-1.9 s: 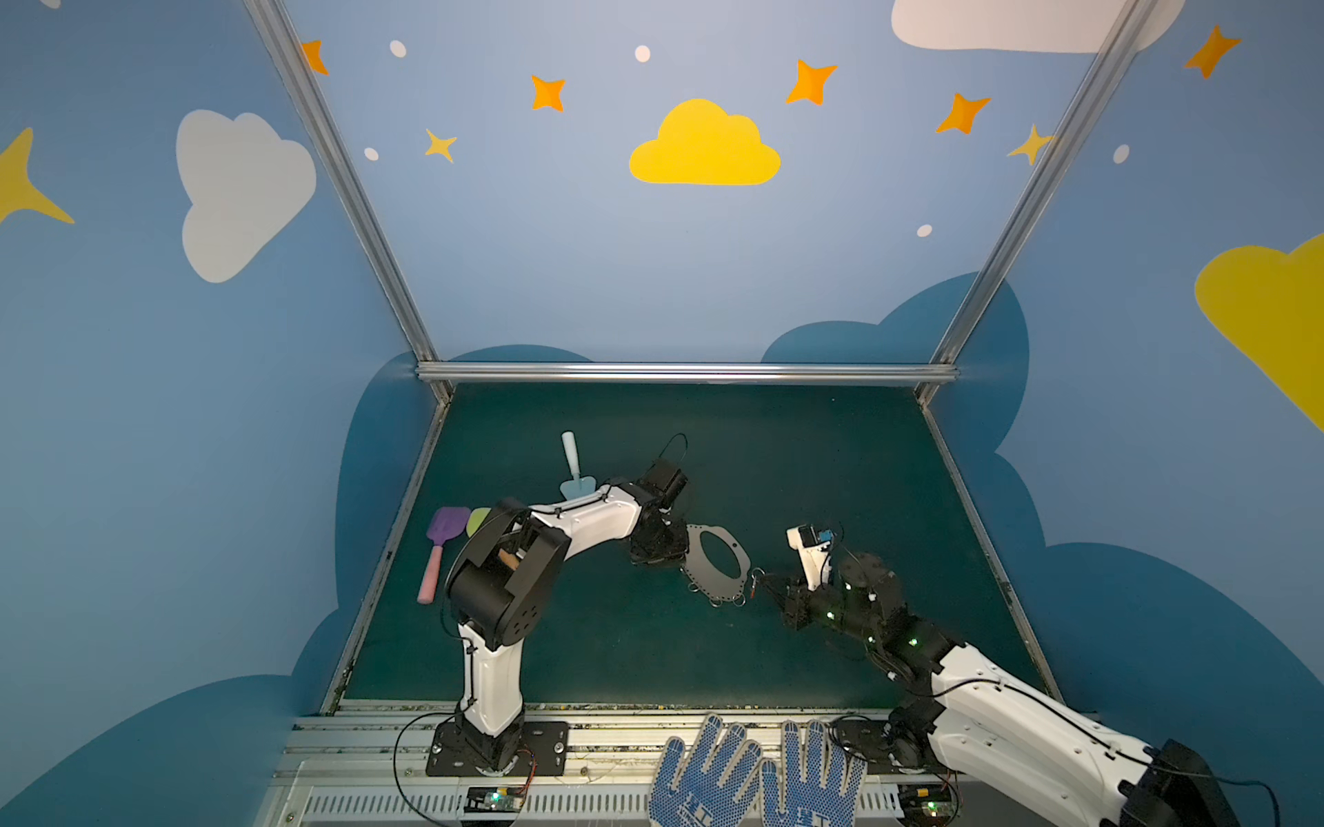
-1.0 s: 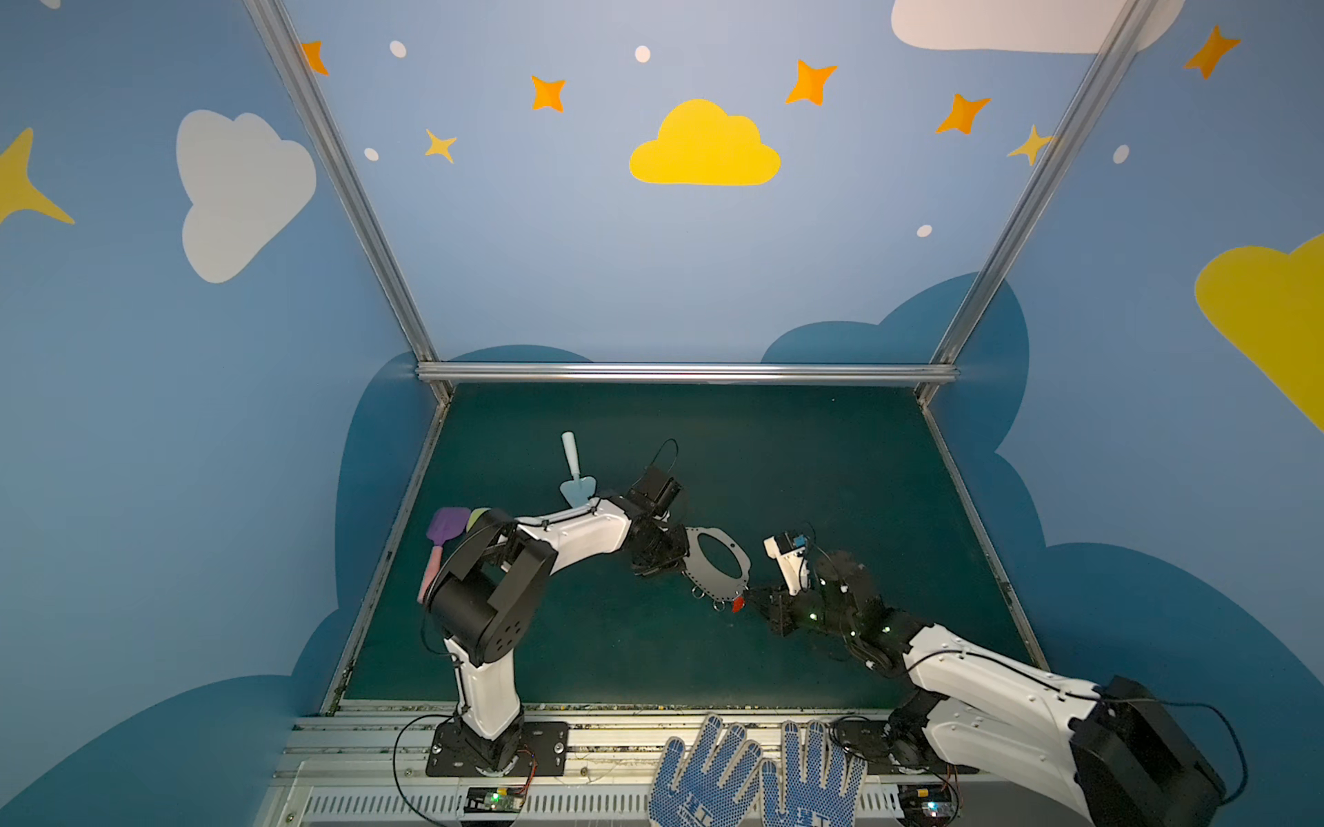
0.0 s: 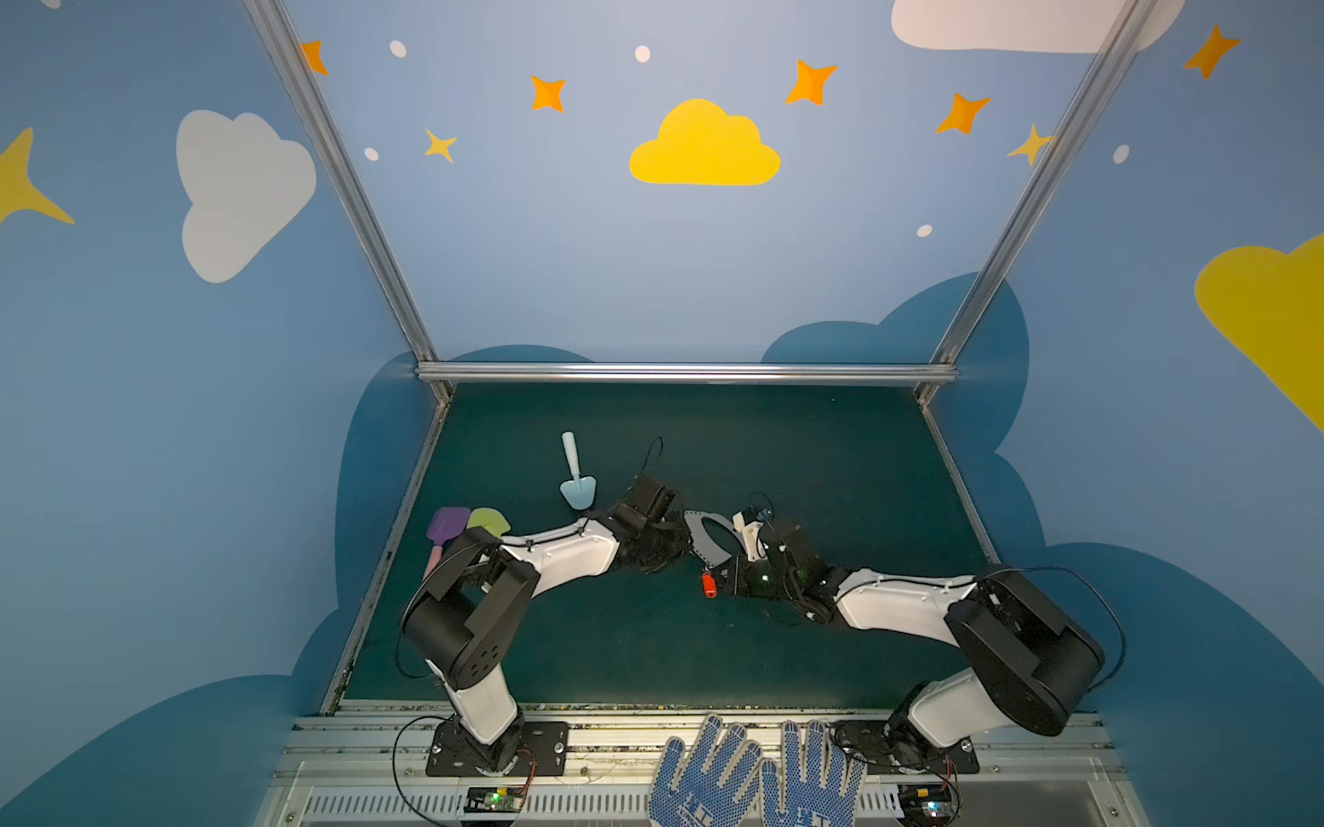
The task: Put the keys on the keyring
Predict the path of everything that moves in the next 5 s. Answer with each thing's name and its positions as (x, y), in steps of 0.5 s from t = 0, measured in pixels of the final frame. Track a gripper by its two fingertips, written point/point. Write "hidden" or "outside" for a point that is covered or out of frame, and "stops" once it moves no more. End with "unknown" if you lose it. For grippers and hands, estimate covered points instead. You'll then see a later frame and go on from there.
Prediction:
grey metal keyring plate: (714, 540) (714, 538) (714, 535) (714, 534) (714, 531) (714, 531) (714, 530) (714, 531) (710, 535) (701, 540) (679, 548)
key with red tag: (710, 583) (708, 575) (703, 564) (705, 561) (707, 560) (705, 559) (703, 560) (700, 559) (696, 558) (693, 564) (689, 575)
left gripper: (693, 548)/(693, 538) (695, 546)/(695, 535) (695, 546)/(695, 535) (695, 544)/(695, 534) (696, 544)/(696, 533) (697, 544)/(697, 533) (698, 544)/(698, 533) (701, 544)/(701, 533) (700, 544)/(700, 533) (703, 542)/(703, 529) (726, 540)/(728, 527)
right gripper: (716, 577)/(718, 569) (714, 571)/(716, 562) (712, 564)/(714, 556) (712, 563)/(714, 555) (713, 560)/(715, 552) (711, 560)/(713, 552) (708, 561)/(710, 552) (701, 562)/(703, 554) (696, 562)/(698, 554) stops

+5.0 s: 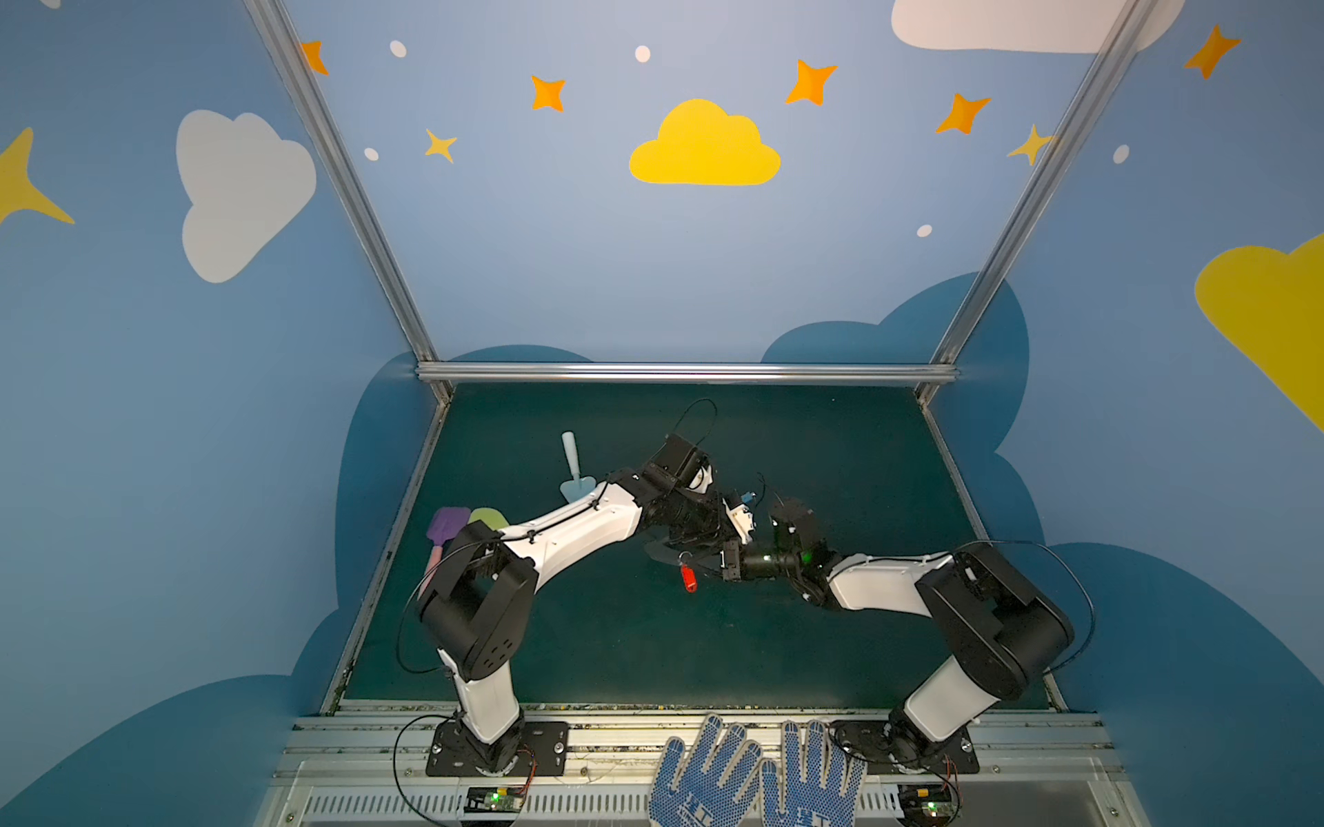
key with red tag: (689, 575) (679, 566) (680, 562) (681, 559) (676, 556) (676, 554) (679, 552) (680, 545) stops
left gripper: (726, 540)/(728, 527) (724, 513)/(726, 500) (680, 541)/(679, 530) (663, 552)/(661, 543) (672, 546)/(670, 538) (676, 542)/(676, 521) (670, 544)/(668, 523) (673, 538)/(671, 519) (667, 531)/(665, 514) (654, 523)/(652, 510) (675, 513)/(673, 505)
right gripper: (689, 562)/(689, 552) (685, 562)/(685, 550) (685, 556)/(685, 546) (685, 553)/(685, 544) (683, 550)/(683, 542) (683, 550)/(683, 542) (685, 548)/(685, 540) (688, 539)/(688, 531) (687, 533)/(687, 525) stops

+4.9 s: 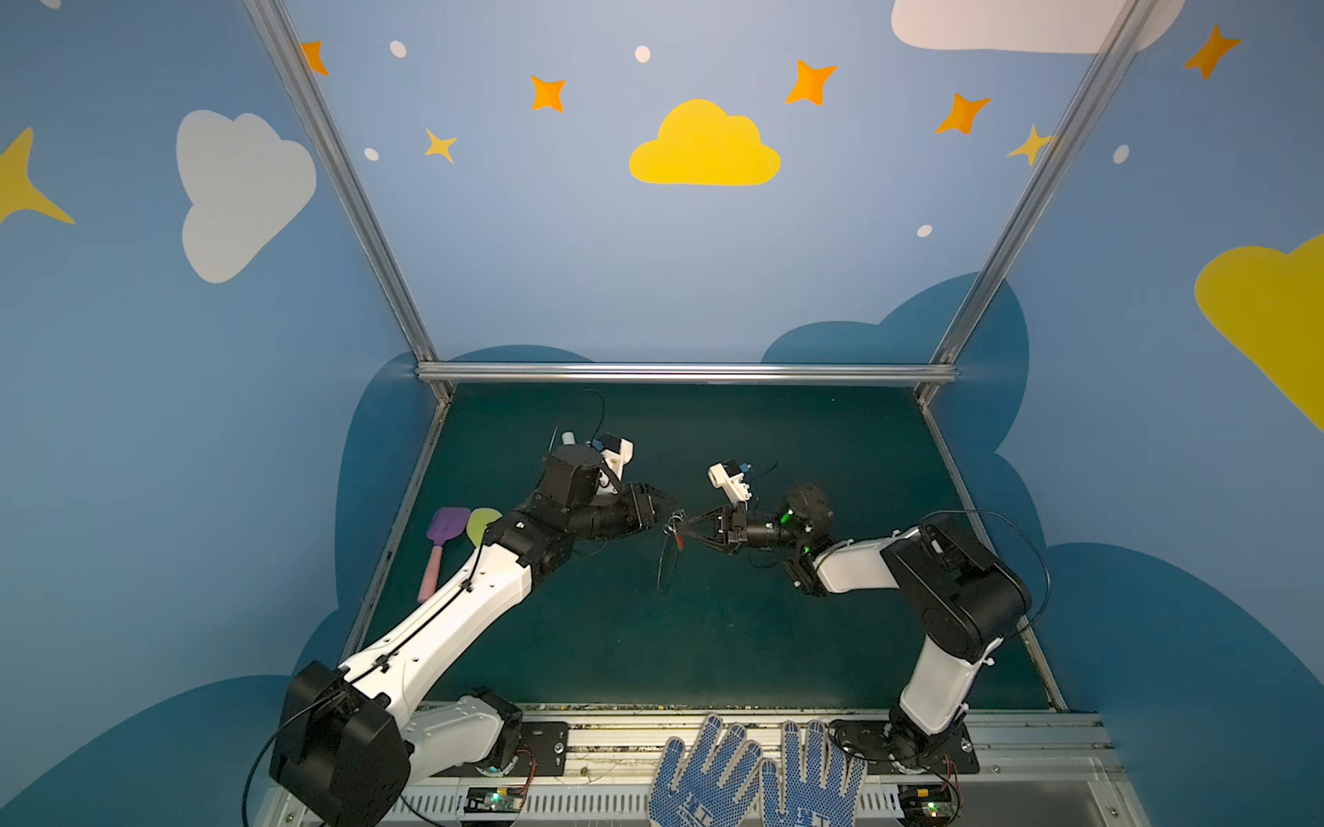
grey metal keyring plate: (666, 558) (674, 556) (676, 554) (685, 552) (691, 558) (692, 564) (695, 566) (704, 571) (713, 578) (720, 578) (719, 561)
key with red tag: (681, 538) (689, 533) (695, 540) (708, 544) (717, 552) (719, 554) (718, 554) (719, 553) (723, 553) (727, 553) (725, 541)
left gripper: (674, 511)/(672, 502) (676, 527)/(676, 519) (689, 531)/(689, 523) (698, 522)/(698, 515) (710, 530)/(710, 524) (712, 538)/(712, 531) (709, 535)/(709, 529) (708, 536)/(708, 530) (710, 542)/(710, 535) (714, 548)/(714, 540) (714, 537)/(714, 531)
right gripper: (683, 527)/(683, 519) (689, 523)/(689, 515) (697, 527)/(697, 519) (710, 536)/(708, 528) (719, 542)/(717, 534) (721, 544)/(719, 535) (721, 540)/(719, 531) (721, 538)/(719, 529) (721, 539)/(719, 531) (722, 541)/(720, 533) (733, 542)/(733, 533)

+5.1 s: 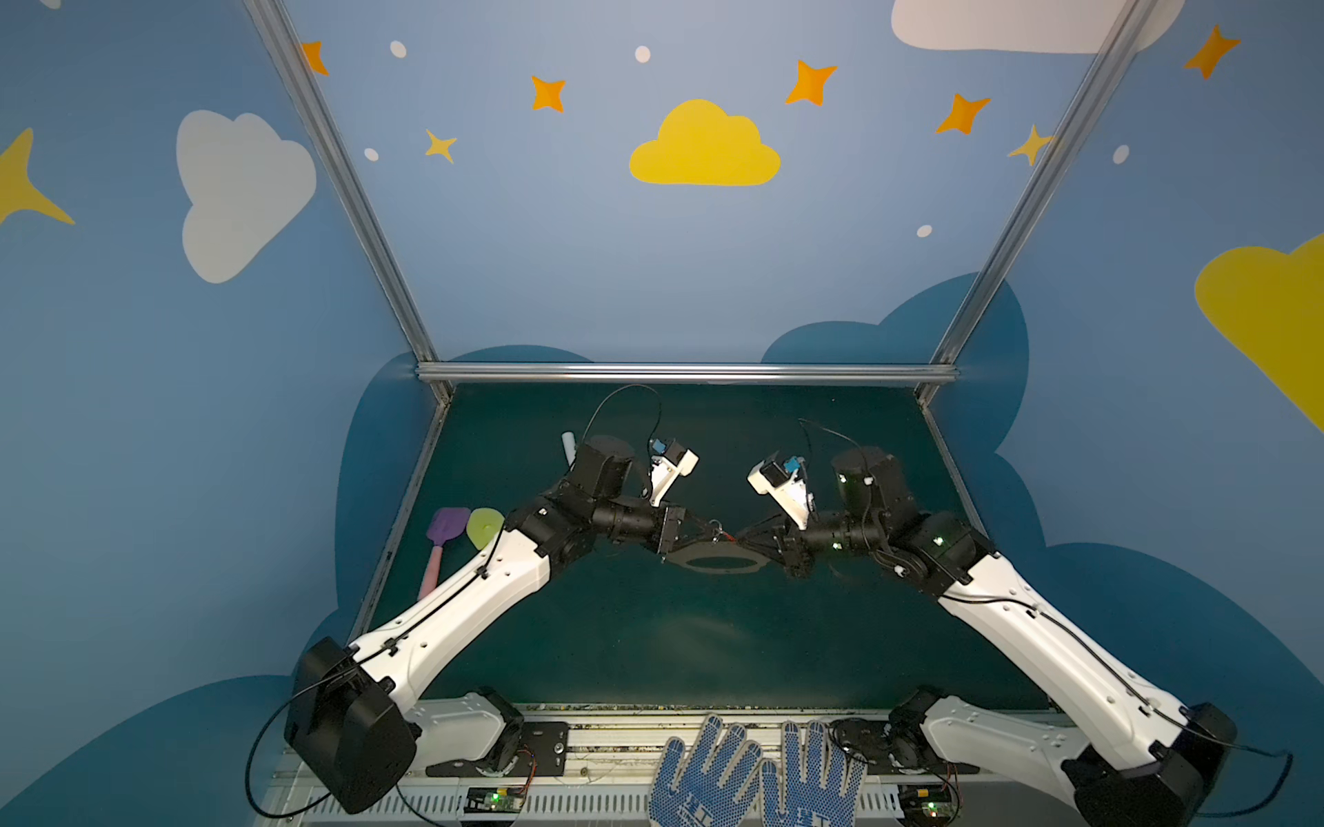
grey metal keyring plate: (718, 556) (707, 563) (695, 563) (721, 555) (708, 552) (697, 549) (703, 547) (715, 548) (726, 549) (735, 559) (743, 572)
right gripper: (737, 542)/(737, 533) (724, 542)/(724, 531) (722, 529)/(722, 519) (725, 526)/(728, 516) (732, 532)/(737, 519) (719, 534)/(722, 523) (710, 534)/(714, 522) (707, 531)/(711, 521) (704, 528)/(709, 519) (712, 536)/(715, 528) (725, 550)/(727, 542)

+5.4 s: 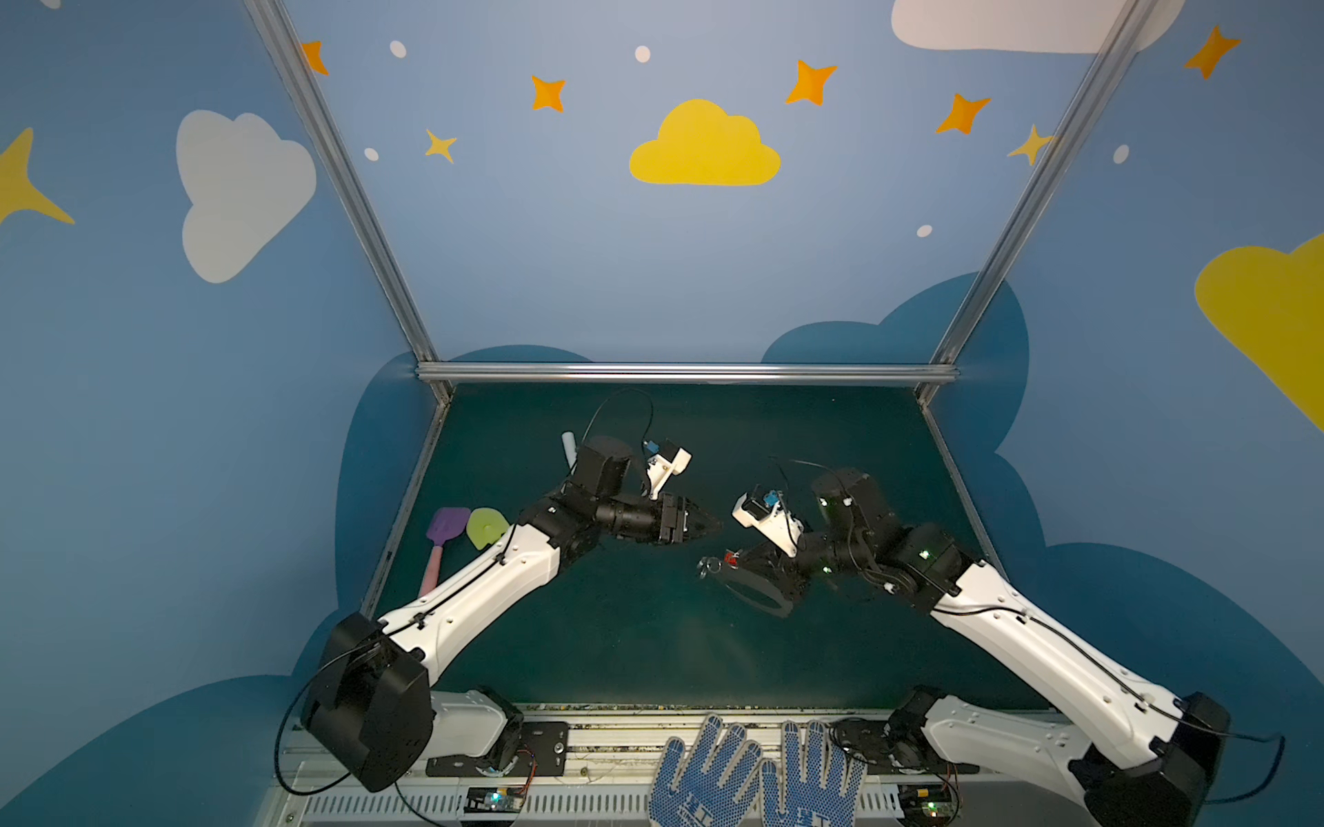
grey metal keyring plate: (749, 583) (745, 590) (743, 589) (750, 586) (748, 580) (741, 574) (735, 568) (737, 562) (740, 556) stops
key with red tag: (730, 556) (730, 559) (730, 560) hidden hidden hidden (729, 533) (731, 530) (734, 526) (739, 520) (742, 512)
left gripper: (716, 525)/(716, 519) (734, 549)/(736, 543) (741, 558)/(743, 552) (741, 558)/(743, 552) (734, 548)/(735, 541) (724, 535)/(725, 526) (716, 523)/(716, 513) (722, 521)/(722, 512) (727, 519)/(727, 511) stops
right gripper: (737, 562)/(737, 554) (733, 564)/(733, 556) (732, 564)/(732, 556) (727, 563)/(729, 554) (728, 557)/(730, 548) (730, 549)/(732, 540) (732, 541)/(735, 533) (733, 536)/(736, 529) (734, 531)/(738, 524) (739, 525)/(743, 518) (740, 516)/(744, 508)

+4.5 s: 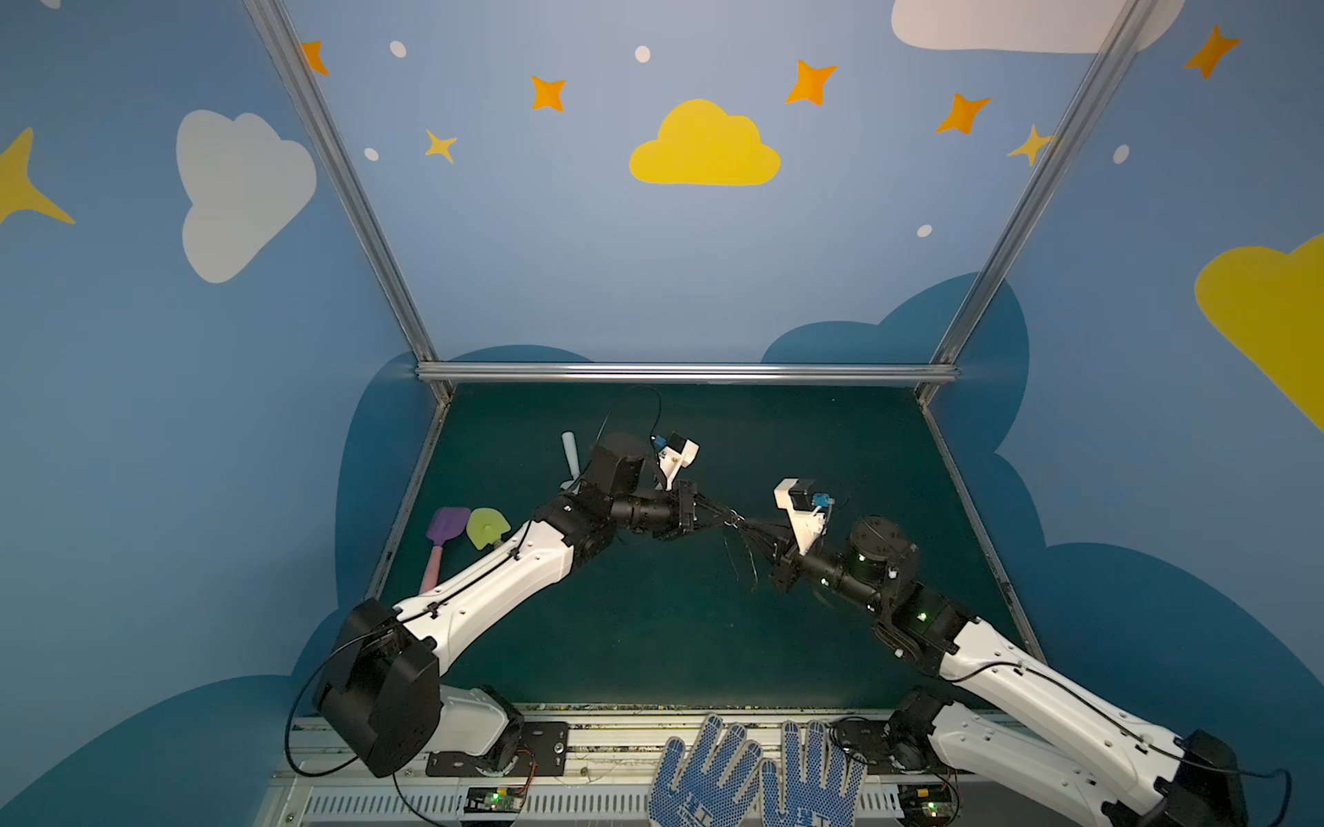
left gripper: (732, 519)/(732, 511) (735, 517)/(733, 505) (711, 497)/(709, 489) (726, 509)/(724, 500) (734, 514)/(732, 505) (733, 512)/(731, 502) (733, 513)/(731, 503) (735, 522)/(735, 513) (736, 528)/(736, 519) (735, 529)/(735, 521) (722, 521)/(722, 513)

